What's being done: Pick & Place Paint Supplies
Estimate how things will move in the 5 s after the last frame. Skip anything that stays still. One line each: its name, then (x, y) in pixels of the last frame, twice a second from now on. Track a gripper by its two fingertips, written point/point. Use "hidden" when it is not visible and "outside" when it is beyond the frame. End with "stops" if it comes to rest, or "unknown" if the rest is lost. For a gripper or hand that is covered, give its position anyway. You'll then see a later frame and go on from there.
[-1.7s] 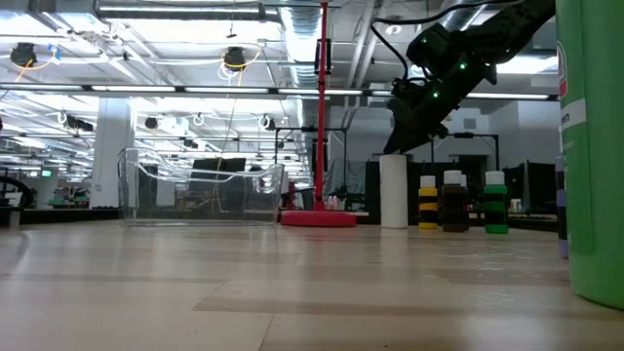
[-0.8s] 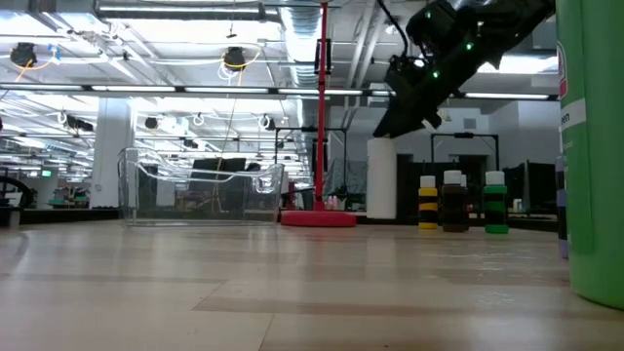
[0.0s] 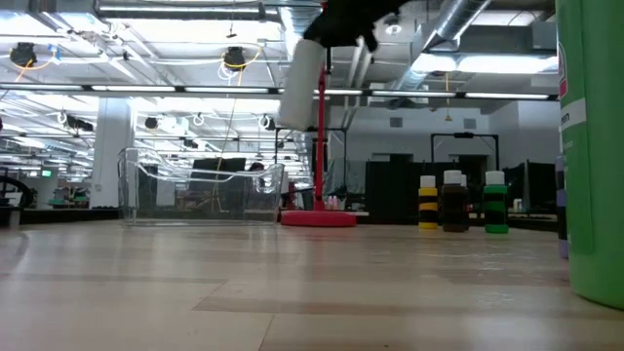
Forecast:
large white paint bottle: (301, 80) (256, 109) (252, 132) (260, 149) (259, 161) (256, 167) (255, 179) stops
robot's right gripper: (301, 35)/(307, 42) (252, 66)/(259, 70) (248, 93)/(255, 95) (252, 106)/(259, 109) (256, 120)/(263, 123) (251, 133)/(258, 136) (248, 138)/(255, 140) (252, 139)/(259, 141) (253, 141)/(263, 143) (254, 127)/(269, 131) (263, 110)/(277, 115)

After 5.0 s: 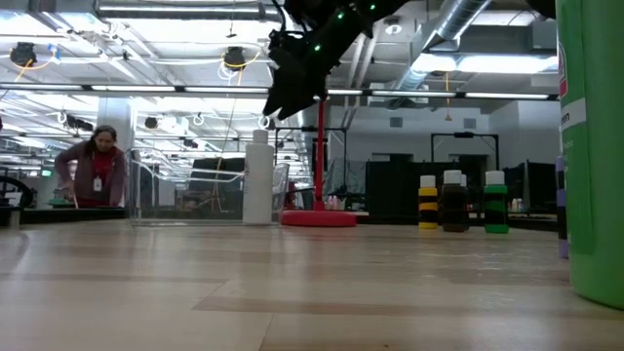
large light green paint bottle: (603, 146) (603, 146) (603, 146) (603, 146) (603, 146) (603, 146) (603, 146) (602, 146) (595, 144) (431, 100) (318, 104)
robot's right gripper: (266, 108)/(279, 113) outside/(393, 20) outside outside outside outside outside outside outside (406, 6)/(397, 22) (309, 20)/(313, 29)

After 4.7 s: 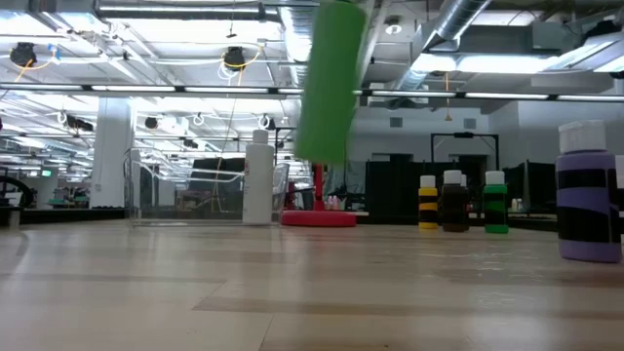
large light green paint bottle: (331, 74) (310, 125) (294, 162) (289, 174) (291, 174) (291, 174) (291, 174) (291, 174) (291, 174) (293, 174) (294, 116)
robot's left gripper: outside outside outside outside outside (297, 78)/(304, 58) (302, 118)/(309, 107) (292, 116)/(297, 107) (292, 122)/(296, 114) (297, 119)/(299, 115) (286, 66)/(289, 60)
robot's right gripper: outside/(335, 10) (309, 55)/(312, 62) (290, 121)/(295, 124) (276, 111)/(285, 120) outside outside outside outside stops

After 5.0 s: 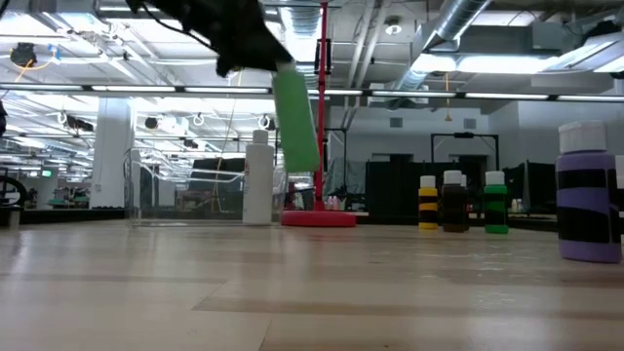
large light green paint bottle: (294, 116) (259, 105) (248, 130) (247, 163) (243, 176) (240, 180) stops
robot's left gripper: (286, 66)/(289, 60) (243, 35)/(249, 32) (247, 92)/(253, 90) (245, 126)/(251, 125) (242, 136)/(248, 135) (243, 135)/(249, 134) (240, 133)/(255, 130) (238, 80)/(251, 69) (250, 24)/outside outside (431, 14)/outside
robot's right gripper: outside outside outside outside outside outside outside outside (513, 40)/(529, 58) outside outside

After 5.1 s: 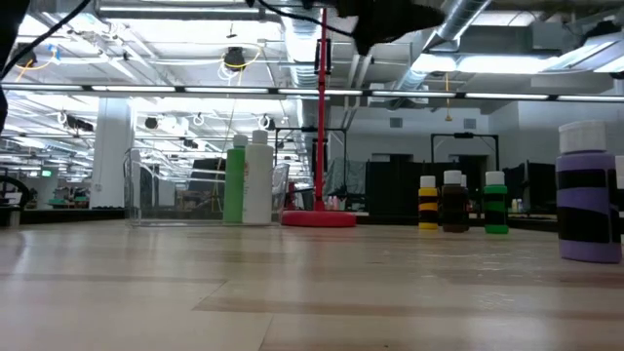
small purple paint bottle with black tape: (587, 193) (587, 193) (587, 193) (587, 193) (587, 193) (587, 193) (580, 177) (573, 162) (427, 150) (281, 138) (229, 152)
robot's left gripper: (448, 15)/outside (522, 34)/outside (566, 88)/(599, 54) (575, 107)/(609, 78) (580, 119)/(615, 94) (583, 141)/(619, 120) (592, 134)/(610, 123) (577, 89)/(589, 76) (376, 3)/outside (232, 77)/(237, 73) (226, 131)/(232, 128)

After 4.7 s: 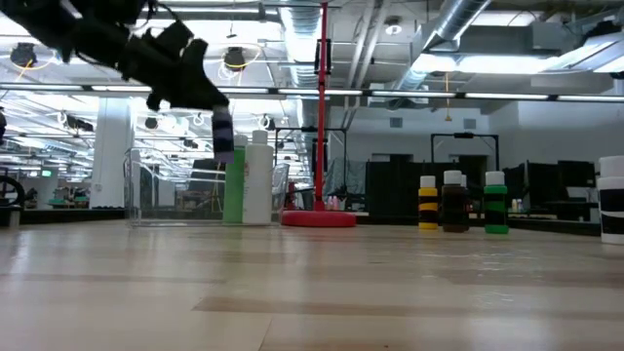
small purple paint bottle with black tape: (222, 134) (233, 165) (237, 188) (240, 194) stops
robot's left gripper: (223, 108)/(228, 105) (233, 144)/(239, 141) (239, 163)/(245, 161) (242, 169)/(248, 168) (241, 168)/(249, 166) (243, 168)/(251, 167) (246, 168)/(253, 167) (242, 168)/(254, 167) (248, 125)/(260, 117) (240, 27)/(240, 4) (235, 20)/outside

